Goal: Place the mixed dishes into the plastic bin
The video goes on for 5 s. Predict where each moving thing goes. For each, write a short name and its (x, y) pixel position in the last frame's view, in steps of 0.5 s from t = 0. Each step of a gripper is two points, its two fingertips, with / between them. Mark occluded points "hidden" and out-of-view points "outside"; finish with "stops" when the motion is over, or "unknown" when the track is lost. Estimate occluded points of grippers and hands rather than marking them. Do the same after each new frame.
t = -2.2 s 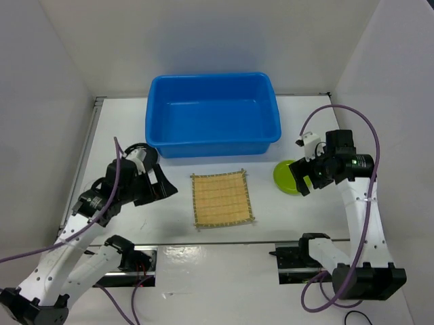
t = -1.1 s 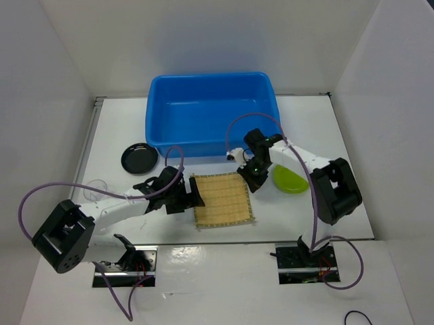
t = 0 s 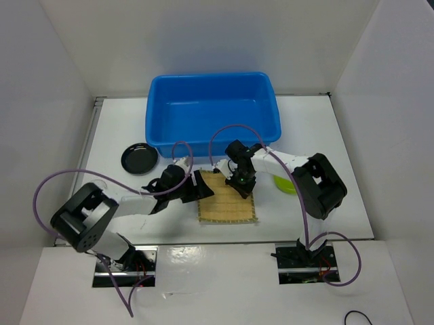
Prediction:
woven bamboo tray: (227, 197) (224, 198) (220, 200) (216, 202) (208, 200) (202, 193) (207, 178) (215, 150) (218, 115) (226, 100) (231, 113)
robot's left gripper: (201, 197)/(213, 194) (207, 195)/(207, 195) (199, 196)/(199, 196) (192, 199)/(192, 199) (188, 189)/(188, 189) (186, 186)/(186, 186) (190, 167)/(190, 167) (194, 134)/(194, 134) (196, 101)/(196, 101) (204, 89)/(204, 89) (214, 105)/(214, 105)
robot's right gripper: (244, 198)/(244, 198) (245, 199)/(245, 199) (254, 187)/(254, 187) (255, 186)/(255, 186) (262, 181)/(262, 181) (271, 173)/(271, 173) (275, 171)/(275, 171) (280, 168)/(280, 168) (282, 167)/(282, 167) stops

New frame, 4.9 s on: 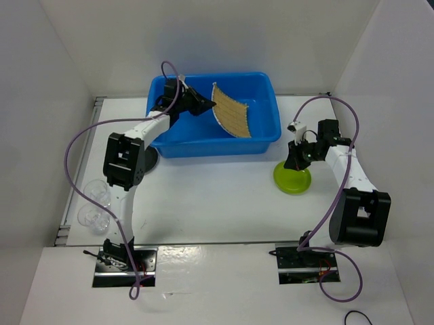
woven bamboo tray: (231, 113) (233, 116) (230, 124) stops
green plate: (292, 177) (292, 177) (292, 177) (292, 177) (291, 177) (291, 177) (287, 178) (288, 167) (296, 140) (268, 125) (242, 121)
robot's left gripper: (214, 104)/(214, 104) (214, 111)/(214, 111) (198, 133)/(208, 128) (173, 123)/(193, 118) (144, 137)/(169, 137) (128, 158)/(153, 157) (132, 165)/(156, 163) (134, 165)/(158, 163) (134, 165)/(158, 162) (132, 166)/(156, 163) (133, 169)/(157, 166)
robot's right gripper: (284, 166)/(284, 166) (285, 166)/(287, 165) (284, 167)/(290, 164) (308, 166)/(318, 165) (310, 173)/(319, 176) (305, 170)/(312, 173) (298, 175)/(299, 175) (305, 180)/(305, 180) (314, 136)/(314, 136) (300, 79)/(300, 79) (253, 110)/(253, 110)

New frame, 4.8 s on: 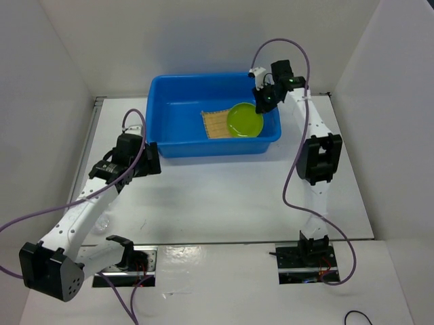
green plate: (245, 121) (237, 122) stops
black plate: (140, 158) (140, 158) (140, 158) (140, 158) (140, 158) (142, 158) (146, 158) (138, 155) (119, 122) (182, 91) (230, 93)
robot's left gripper: (133, 168)/(157, 166) (133, 167)/(156, 163) (129, 166)/(153, 162) (111, 171)/(132, 161) (117, 177)/(136, 165) (122, 177)/(138, 164) (132, 168)/(135, 166) (125, 164)/(125, 164) (99, 136)/(99, 136) (169, 91)/(169, 91) (218, 93)/(218, 93)
robot's right gripper: (257, 111)/(257, 111) (245, 116)/(245, 116) (244, 118)/(254, 111) (292, 103)/(292, 103) (306, 161)/(306, 161) stops

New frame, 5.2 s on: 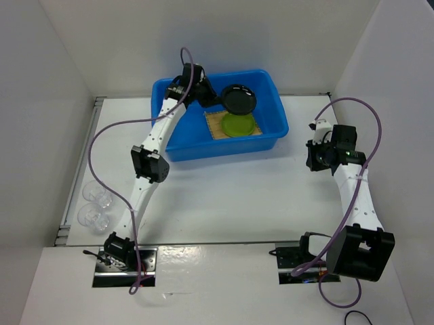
black plate: (238, 100) (241, 122) (237, 123) stops
clear plastic cup: (98, 194) (98, 194) (98, 194) (98, 194) (98, 194) (101, 192) (104, 175) (119, 129) (185, 126) (186, 134) (187, 141)
robot's left gripper: (222, 102)/(222, 102) (226, 123)/(226, 123) (206, 111)/(224, 104) (116, 131)/(141, 121) (91, 180)/(112, 167) (98, 188)/(117, 176) (110, 183)/(110, 182) (119, 107)/(120, 107) (195, 126)/(196, 126) (197, 147)/(197, 147) (185, 149)/(201, 150)

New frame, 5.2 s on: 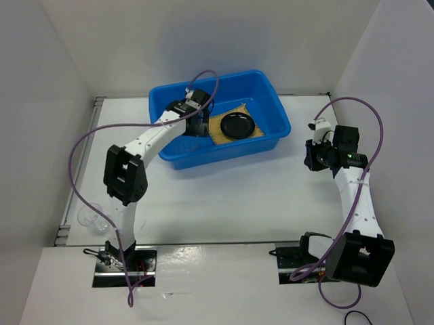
clear plastic cup: (94, 217) (94, 217) (94, 217) (94, 217) (94, 217) (94, 217) (94, 217) (96, 216) (95, 197) (109, 138) (169, 103)
robot's left gripper: (177, 134)/(199, 135) (100, 158)/(122, 141) (95, 193)/(109, 173) (99, 202)/(112, 182) (96, 194)/(109, 174) (101, 203)/(110, 180) (90, 203)/(97, 180) (96, 207)/(103, 188) (98, 196)/(98, 196) (99, 119)/(99, 119) (188, 95)/(188, 95)

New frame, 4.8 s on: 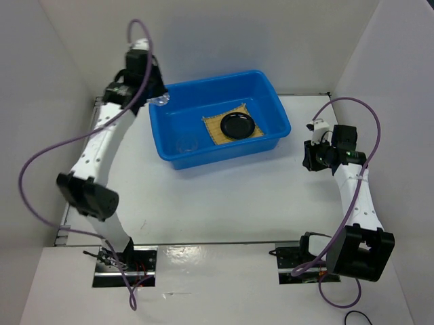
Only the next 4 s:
clear plastic cup: (187, 144) (187, 144) (187, 144) (187, 144) (187, 144) (187, 143) (184, 138) (182, 131) (182, 131)
clear plastic cup: (156, 95) (181, 112) (182, 120) (184, 120) (184, 120) (184, 119) (185, 113) (187, 107) (187, 107)
robot's left gripper: (162, 86)/(162, 86) (185, 107)/(185, 107) (188, 115)/(189, 115) (162, 88)/(185, 88) (176, 165)/(191, 167) (173, 169)/(190, 168) (160, 159)/(177, 155) (151, 151)/(170, 145) (113, 137)/(139, 133)
robot's right gripper: (304, 163)/(307, 162) (307, 164)/(310, 163) (300, 168)/(315, 165) (301, 166)/(321, 163) (302, 165)/(323, 162) (303, 164)/(323, 160) (306, 163)/(327, 158) stops

